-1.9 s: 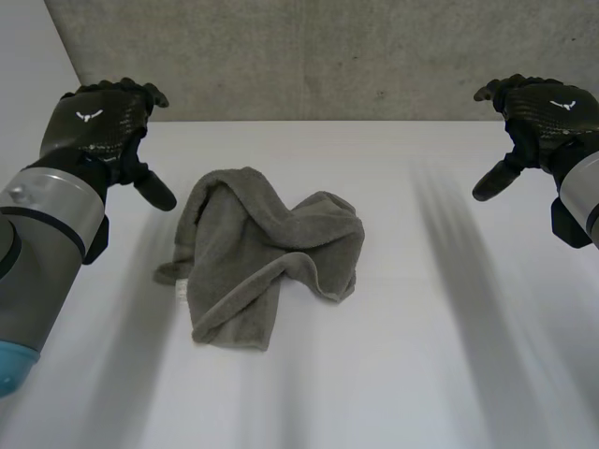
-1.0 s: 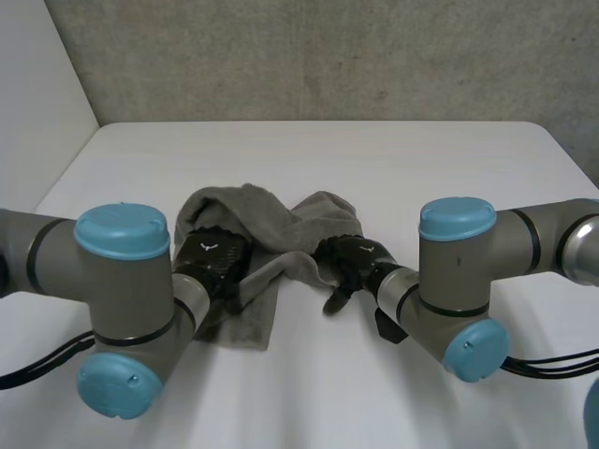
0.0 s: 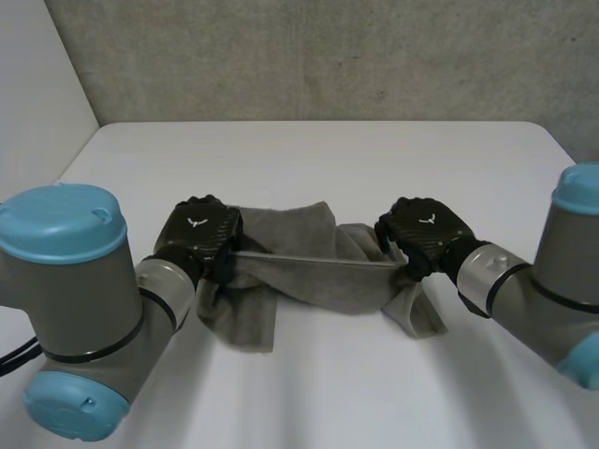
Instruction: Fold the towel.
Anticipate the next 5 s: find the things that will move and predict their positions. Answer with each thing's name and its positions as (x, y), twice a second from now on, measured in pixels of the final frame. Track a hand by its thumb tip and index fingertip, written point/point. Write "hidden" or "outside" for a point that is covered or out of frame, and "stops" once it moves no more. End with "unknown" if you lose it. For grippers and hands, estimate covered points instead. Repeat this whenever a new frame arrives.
gray towel: (298, 271) (298, 265) (307, 253) (308, 253) (310, 258) (301, 267) (302, 266) (303, 262) (315, 254) (333, 245) (342, 244)
left robot hand: (227, 278)/(239, 242) (218, 285)/(232, 250) (227, 321)/(231, 279) (222, 326)/(234, 292) (207, 301)/(219, 268) (206, 335)/(231, 293) (205, 329)/(228, 290) (210, 303)/(223, 269) (199, 289)/(211, 255) (179, 284)/(194, 244) (159, 279)/(177, 236)
right robot hand: (404, 275)/(385, 250) (416, 239)/(403, 218) (445, 207)/(427, 188) (449, 204)/(431, 186) (453, 231)/(430, 211) (447, 247)/(424, 228) (447, 249)/(423, 231) (448, 247)/(424, 228) (458, 258)/(436, 237) (474, 277)/(455, 255) (486, 305)/(472, 284)

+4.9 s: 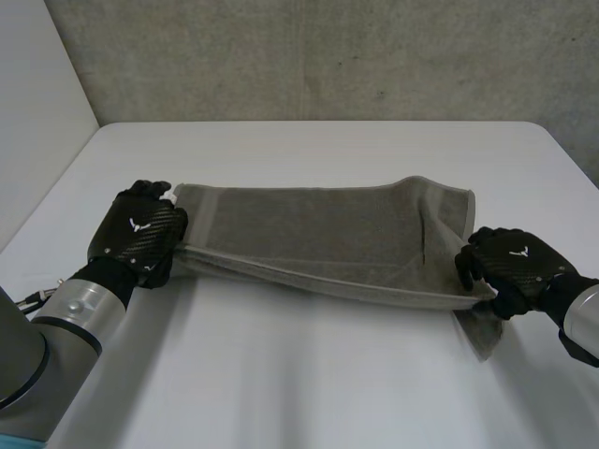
gray towel: (344, 244) (330, 241) (332, 235) (323, 251) (343, 220) (335, 195) (335, 230) (335, 265) (338, 272) (343, 271) (401, 280)
left robot hand: (163, 281)/(182, 236) (144, 273)/(158, 236) (145, 284)/(160, 247) (148, 311)/(164, 279) (117, 238)/(131, 196) (91, 190)/(107, 141) (132, 209)/(151, 153) (174, 229)/(195, 165) (175, 249)/(198, 178) (166, 268)/(189, 192) (159, 279)/(182, 197)
right robot hand: (485, 307)/(466, 285) (490, 300)/(496, 280) (514, 241)/(512, 226) (503, 261)/(500, 246) (550, 194)/(548, 179) (577, 127)/(575, 103) (543, 173)/(532, 128) (509, 218)/(489, 154) (513, 252)/(494, 198) (526, 282)/(512, 247) outside

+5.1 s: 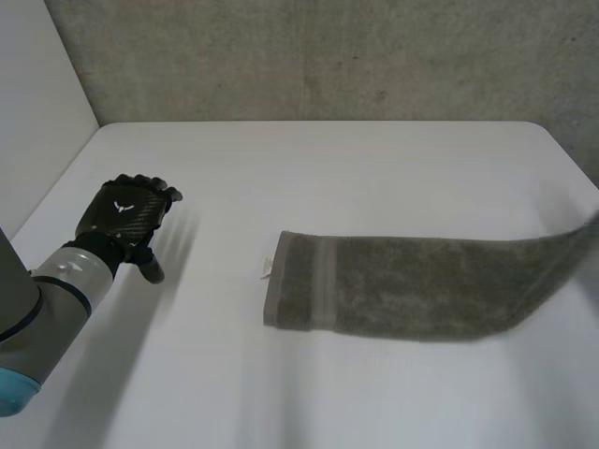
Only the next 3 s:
gray towel: (419, 283) (366, 283) (366, 285) (364, 283) (362, 281) (369, 288) (378, 294)
left robot hand: (158, 280)/(181, 197) (166, 278)/(189, 195) (272, 265)/(305, 179) (271, 283)/(295, 202) (269, 301)/(285, 225) (266, 310)/(282, 230) (250, 309)/(266, 227)
right robot hand: outside (299, 295)/(272, 255) (448, 308)/(408, 232) (452, 326)/(417, 257) (456, 343)/(425, 282) (472, 333)/(450, 292) (486, 326)/(470, 294)

